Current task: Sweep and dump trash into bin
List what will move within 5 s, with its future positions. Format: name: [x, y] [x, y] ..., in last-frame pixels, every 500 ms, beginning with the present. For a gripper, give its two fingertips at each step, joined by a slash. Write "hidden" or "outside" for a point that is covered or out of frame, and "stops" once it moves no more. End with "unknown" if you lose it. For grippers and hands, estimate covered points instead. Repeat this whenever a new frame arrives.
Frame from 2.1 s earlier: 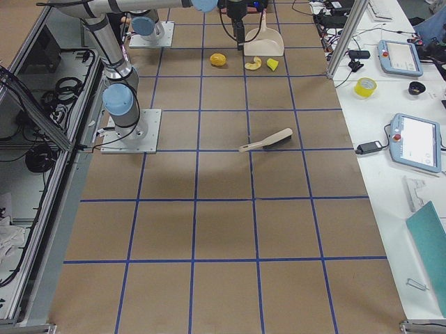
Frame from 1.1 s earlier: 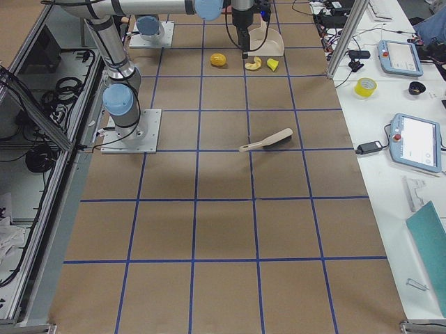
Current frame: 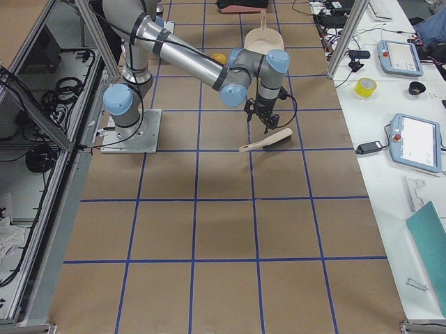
beige hand brush: [269, 141] [269, 141] [269, 141] [267, 138] [265, 132] [265, 121] [259, 99] [254, 79] [253, 67] [253, 56] [252, 47]
toy croissant: hidden hidden [254, 64] [254, 64] [254, 64] hidden hidden [254, 64] [254, 61] [255, 53] [256, 47]
yellow-green sponge piece: hidden hidden [272, 64] [272, 64] [272, 64] hidden [272, 64] [272, 64] [272, 62] [273, 55] [272, 50]
robot's left gripper: outside/[250, 2] [269, 12]/[256, 14] [273, 20]/[259, 21] [271, 23]/[259, 24] [266, 24]/[261, 24] [263, 23]/[258, 23] stops
robot's right gripper: [249, 121]/[265, 133] [243, 137]/[258, 148] [242, 141]/[255, 151] [245, 147]/[253, 153] [247, 148]/[252, 152] [244, 128]/[247, 132] [233, 95]/[234, 98] [232, 74]/[232, 77] [232, 65]/[232, 68] [234, 55]/[233, 57] [233, 40]/[233, 43]

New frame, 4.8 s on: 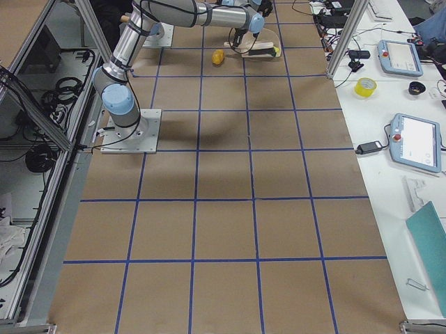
beige hand brush: [252, 49] [251, 44] [250, 38] [249, 33] [244, 28] [237, 27] [231, 27] [224, 25] [220, 25] [230, 27] [237, 28]
yellow-green sponge piece: [274, 51] [271, 49] [268, 46] [265, 44] [262, 43] [257, 44] [252, 44] [246, 41] [243, 40] [248, 42] [250, 42]
robot's right gripper: [233, 46]/[233, 49] [233, 37]/[232, 41] [228, 33]/[228, 36] [226, 29]/[226, 32] [222, 20]/[221, 24] [217, 12]/[216, 16] [208, 11]/[206, 15] [197, 9]/[196, 12] [198, 11]/[197, 14] [209, 15]/[208, 19] [215, 17]/[213, 21]

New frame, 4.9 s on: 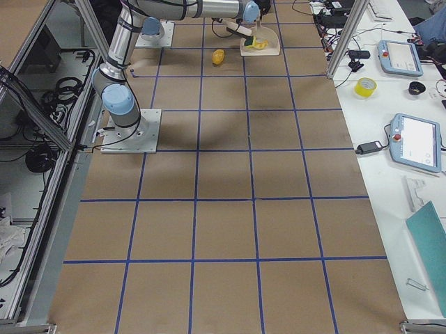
beige hand brush: [237, 29] [238, 28] [239, 27] [242, 24] [246, 21] [244, 25] [233, 36] [216, 51] [207, 57] [205, 59] [208, 57]
beige dustpan: [260, 39] [260, 39] [260, 39] [260, 39] [260, 39] [259, 39] [252, 39] [240, 38] [232, 38] [229, 38] [229, 37]
toy croissant: [259, 45] [259, 45] [259, 44] [259, 44] [258, 43] [257, 43] [251, 42] [239, 41] [231, 41] [227, 41] [227, 41]
yellow-green sponge piece: [250, 42] [250, 42] [250, 42] [254, 40] [258, 38] [259, 37] [253, 36] [240, 35] [233, 36] [229, 36] [229, 36]
robot's left gripper: [260, 23]/[255, 23] [260, 23]/[255, 23] [260, 23]/[255, 23] [260, 22]/[255, 23] [260, 22]/[255, 22] [260, 22]/[255, 22] [255, 21]/[250, 21] [243, 19]/[237, 19] [233, 19]/[228, 19] stops
robot's right gripper: [214, 16]/[213, 20] [214, 14]/[212, 18] [217, 12]/[216, 16] [222, 14]/[221, 19] [224, 18]/[223, 22] [222, 18]/[221, 22] [211, 33]/[211, 36] [194, 44]/[193, 46] [185, 47]/[183, 49] [184, 50]/[183, 53] [188, 51]/[187, 54]

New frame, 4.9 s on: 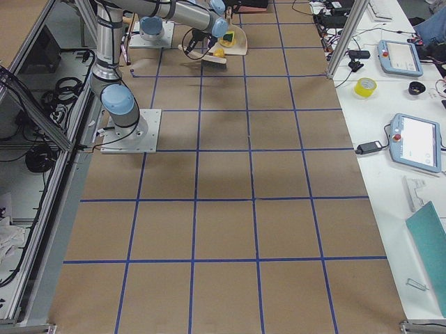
beige hand brush: [207, 58] [212, 52] [216, 47] [218, 45] [219, 46] [221, 52] [227, 60] [230, 59] [229, 51] [231, 46] [232, 42]
orange toy potato: [219, 55] [232, 54] [244, 53] [243, 57] [242, 60] [242, 60] [242, 60] [242, 55] [242, 46] hidden hidden
robot's right gripper: [187, 51]/[186, 54] [192, 49]/[191, 52] [198, 44]/[196, 47] [200, 40]/[199, 43] [195, 37]/[194, 40] [196, 48]/[195, 50] [206, 65]/[206, 67] [212, 62]/[212, 64] [209, 50]/[208, 53] [210, 42]/[210, 45] [212, 40]/[211, 43]

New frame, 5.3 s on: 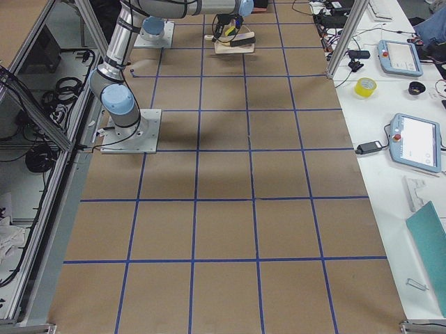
beige hand brush: [233, 39] [244, 60] [254, 81] [261, 107] [264, 130] [266, 137] stops
beige dustpan: [235, 37] [239, 23] [243, 9] [245, 2] hidden hidden hidden hidden hidden hidden [263, 7]
toy croissant: [232, 35] [236, 22] [239, 8] [241, 1] hidden hidden hidden hidden hidden hidden hidden
robot's left gripper: [234, 19]/[229, 20] [236, 17]/[231, 17] [240, 0]/[235, 1] outside outside outside outside outside outside outside outside
robot's right gripper: [214, 39]/[214, 42] [224, 45]/[224, 48] [231, 68]/[230, 71] [236, 101]/[235, 105] [237, 126]/[237, 131] [241, 137]/[242, 141] [241, 139]/[241, 143] [245, 138]/[246, 147] [252, 129]/[254, 142] [256, 88]/[258, 101] [241, 46]/[245, 59]

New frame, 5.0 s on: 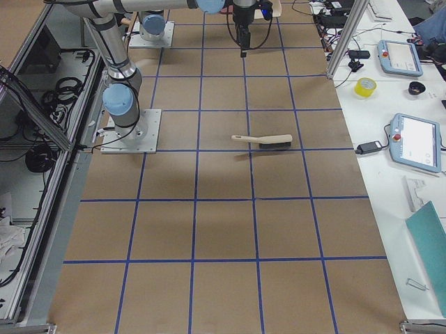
beige dustpan: [263, 7] [265, 24] [267, 37] [266, 40] stops
robot's left gripper: outside [268, 9]/[263, 9] [269, 19]/[264, 19] [270, 23]/[265, 23] [270, 24]/[263, 23] [274, 13]/[260, 13] [266, 6]/[252, 8] outside outside outside outside
robot's right gripper: [240, 45]/[243, 58] [228, 36]/[232, 50] [228, 36]/[231, 50] [228, 36]/[231, 50] [228, 37]/[232, 50] [235, 39]/[239, 51] stops

